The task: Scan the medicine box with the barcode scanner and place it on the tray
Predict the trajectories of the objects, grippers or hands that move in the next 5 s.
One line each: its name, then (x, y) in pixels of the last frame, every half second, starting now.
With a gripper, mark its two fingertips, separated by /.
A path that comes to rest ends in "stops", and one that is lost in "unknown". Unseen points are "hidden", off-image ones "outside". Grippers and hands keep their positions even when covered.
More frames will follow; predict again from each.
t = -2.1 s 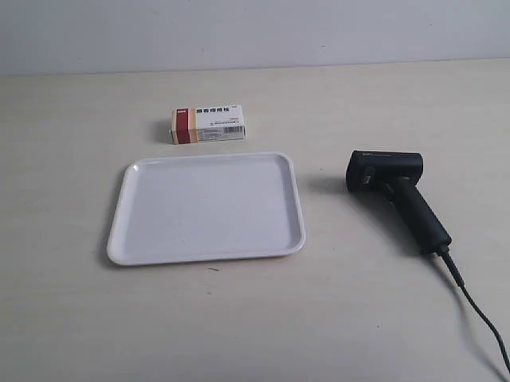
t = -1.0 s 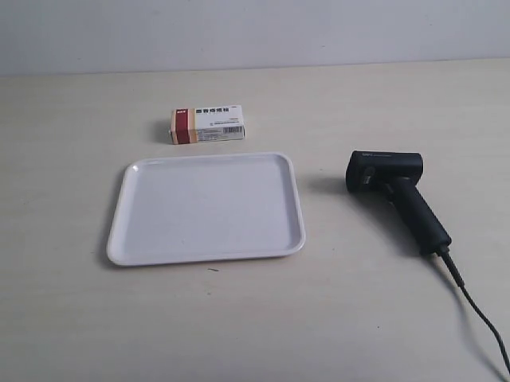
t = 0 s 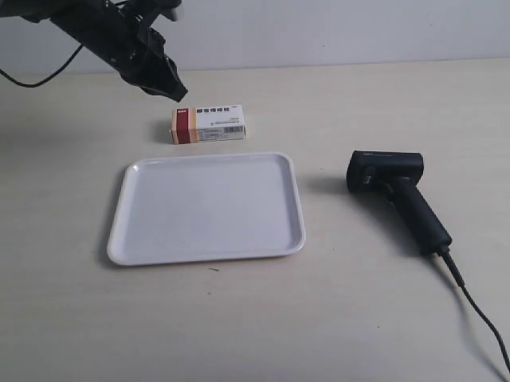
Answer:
white and red medicine box: (208, 124) (208, 124) (208, 131) (208, 137) (208, 146) (206, 167) (205, 188) (194, 195) (167, 186) (170, 186) (179, 186)
black barcode scanner: (400, 196) (400, 196) (400, 196) (400, 196) (400, 196) (398, 194) (395, 193) (396, 192) (395, 182) (395, 168) (391, 172)
robot's left gripper: (179, 92)/(185, 97) (190, 97)/(212, 138) (207, 115)/(226, 151) (212, 87)/(218, 109) (217, 130)/(215, 175) (207, 149)/(205, 195) (202, 166)/(201, 208) (204, 179)/(200, 220) (175, 171)/(173, 209) (176, 171)/(176, 208) (186, 169)/(186, 206)
robot's right gripper: outside outside outside outside outside (377, 194)/(432, 193) (387, 198)/(418, 194) (373, 203)/(403, 191) (372, 193)/(401, 179) (372, 180)/(401, 166) (371, 181)/(401, 169)

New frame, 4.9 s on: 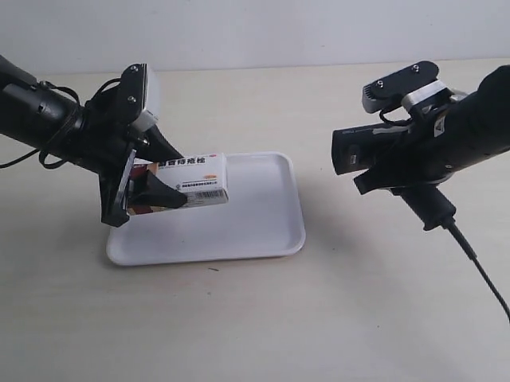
white and red medicine box: (178, 184) (189, 197) (189, 202) stops
black barcode scanner: (394, 169) (377, 195) stops
robot's left gripper: (185, 167)/(185, 204) (191, 181)/(198, 212) (190, 187)/(199, 215) (181, 90)/(203, 131) (81, 131)/(82, 132) (31, 167)/(33, 168) (29, 166)/(30, 167) outside outside outside outside
robot's right gripper: (372, 180)/(402, 166) (357, 202)/(386, 195) (355, 203)/(385, 197) (396, 99)/(439, 94) outside outside stops

